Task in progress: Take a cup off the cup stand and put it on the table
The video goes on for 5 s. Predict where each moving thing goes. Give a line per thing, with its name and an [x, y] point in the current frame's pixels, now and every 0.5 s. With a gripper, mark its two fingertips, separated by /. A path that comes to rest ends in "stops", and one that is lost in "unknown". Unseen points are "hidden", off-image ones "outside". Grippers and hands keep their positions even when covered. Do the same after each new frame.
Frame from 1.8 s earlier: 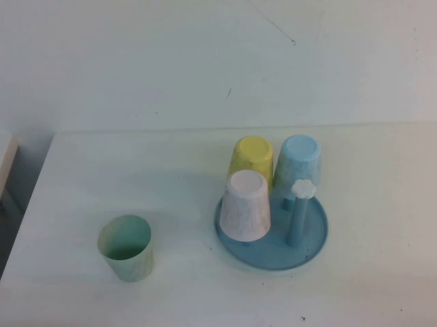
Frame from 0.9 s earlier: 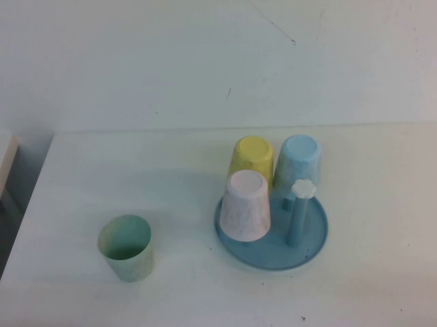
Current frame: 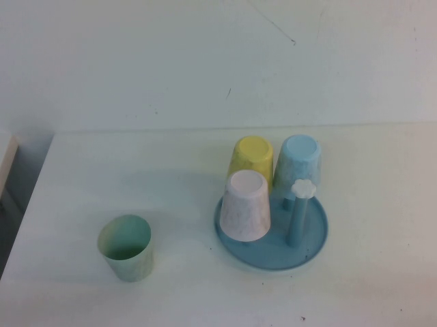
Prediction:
robot's left gripper: outside [11, 299]/[12, 299] [15, 234]/[15, 234] [98, 187]/[98, 187] [155, 172]/[157, 173] [186, 148]/[228, 169] [235, 156]/[275, 180] [236, 155]/[277, 177] [222, 160]/[265, 183] [224, 183]/[265, 206] [227, 189]/[259, 207]

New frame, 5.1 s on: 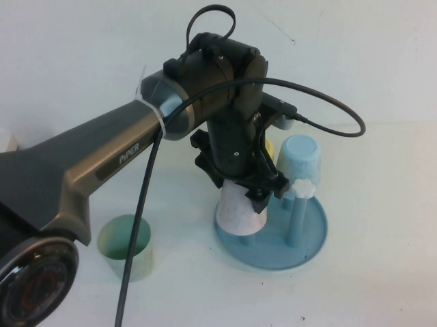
pink cup: [242, 201] [247, 217] [252, 233] [257, 232] [260, 176] [254, 148] [252, 149] [249, 169] [250, 165] stops
robot's left gripper: [226, 185]/[259, 204] [218, 118]/[258, 138] [195, 252]/[233, 271] [225, 235]/[269, 240] [233, 178]/[253, 151] [237, 158]/[247, 126] [238, 160]/[249, 127] [233, 180]/[246, 144] [240, 183]/[248, 143] stops
robot's right gripper: outside outside outside outside outside outside outside outside [434, 212]/outside [269, 208]/[283, 193] [258, 178]/[272, 160]

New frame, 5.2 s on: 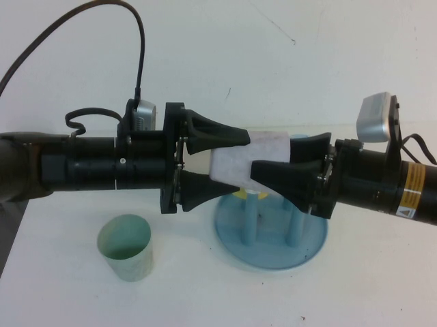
pink cup: [251, 162] [252, 167] [252, 171] [278, 156] [342, 111] [407, 66] hidden hidden hidden [427, 238] [423, 221]
robot's left gripper: [241, 182]/[249, 143] [245, 178]/[252, 140] [244, 181]/[254, 145] [226, 179]/[235, 138] [200, 142]/[201, 138] [200, 140]/[200, 139] [200, 140]/[200, 139] [201, 143]/[201, 142] [203, 154]/[203, 153] [202, 165]/[202, 165] [202, 167]/[202, 167]
robot's right gripper: [255, 165]/[269, 146] [245, 161]/[246, 159] [242, 177]/[243, 175] [251, 201]/[251, 200] [362, 151]/[363, 149] [389, 109]/[391, 107] outside outside outside [430, 250]/[432, 249] [423, 238]/[424, 237]

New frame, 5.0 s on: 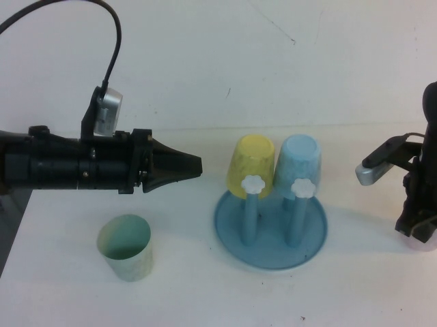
robot's left gripper: [202, 167]/[202, 167] [202, 167]/[202, 167] [202, 154]/[202, 154] [126, 135]/[127, 135] [22, 193]/[23, 193] [64, 278]/[65, 278] outside outside stops
robot's right gripper: [423, 238]/[424, 237] [414, 235]/[430, 221] [421, 185]/outside outside outside outside outside outside outside outside outside

